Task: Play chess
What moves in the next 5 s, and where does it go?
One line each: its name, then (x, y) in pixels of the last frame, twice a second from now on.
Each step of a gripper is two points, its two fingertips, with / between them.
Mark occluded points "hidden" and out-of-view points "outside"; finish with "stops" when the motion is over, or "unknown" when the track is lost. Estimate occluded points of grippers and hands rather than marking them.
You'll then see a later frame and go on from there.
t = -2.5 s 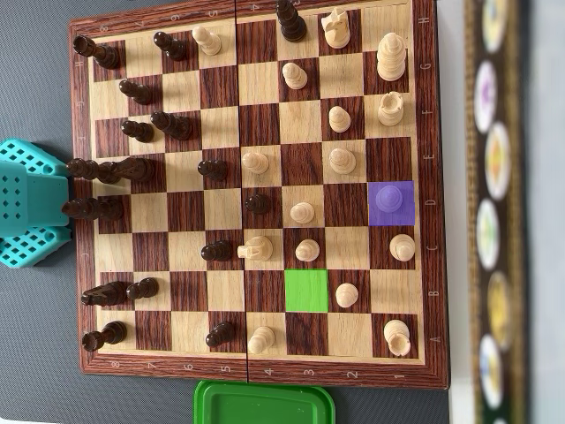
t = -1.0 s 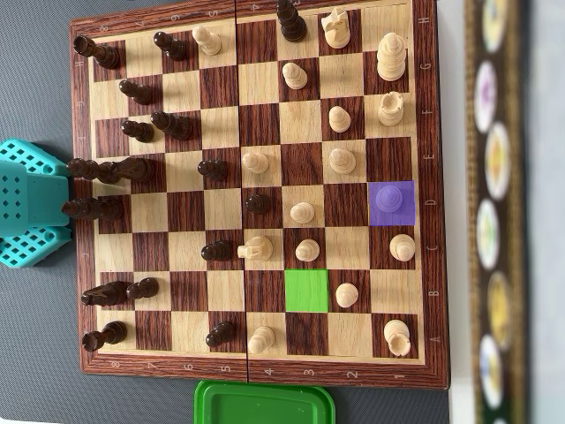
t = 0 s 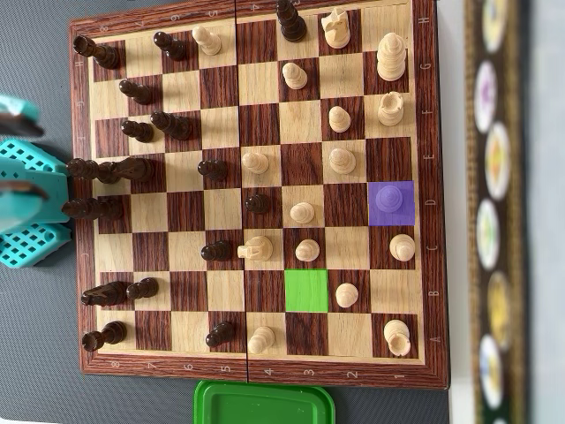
teal robot gripper: (41, 132)/(46, 193) (160, 130)/(172, 186) (252, 140)/(267, 189) (303, 151)/(316, 195) (323, 175)/(335, 218) (346, 182)/(356, 223) (359, 185)/(366, 225) (368, 185)/(374, 223) (380, 183)/(385, 220) (387, 181)/(391, 217) (390, 185)/(394, 217)

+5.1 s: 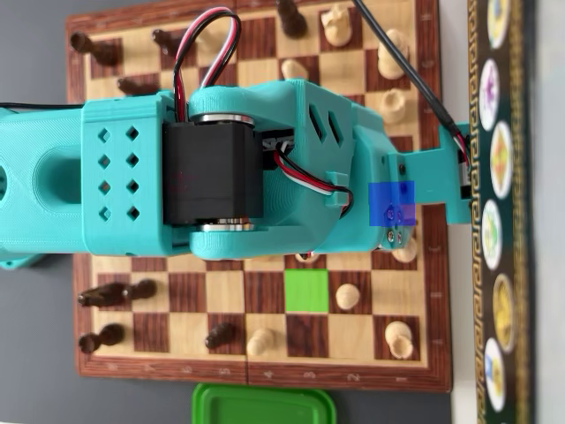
teal robot gripper: (391, 185)/(395, 217) (389, 192)/(392, 214) (388, 195)/(390, 213) (386, 199)/(389, 218) (377, 215)/(379, 235) (358, 218)/(359, 238) (337, 233)/(337, 254) (321, 263)/(319, 284) (303, 283)/(298, 304) (290, 295)/(283, 316) (298, 299)/(291, 319)

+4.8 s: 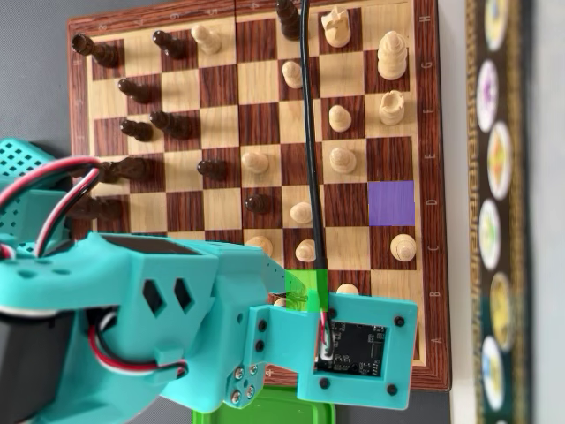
white chess queen: (282, 307) (283, 308) (289, 305) (294, 302) stops
teal robot gripper: (298, 299)/(291, 319) (298, 299)/(290, 319) (303, 295)/(295, 316) (309, 291)/(300, 314) (315, 287)/(305, 314) (315, 286)/(302, 319) (303, 291)/(290, 329) (292, 297)/(278, 339) (234, 251)/(227, 301) (164, 194)/(167, 250) (117, 147)/(125, 205)

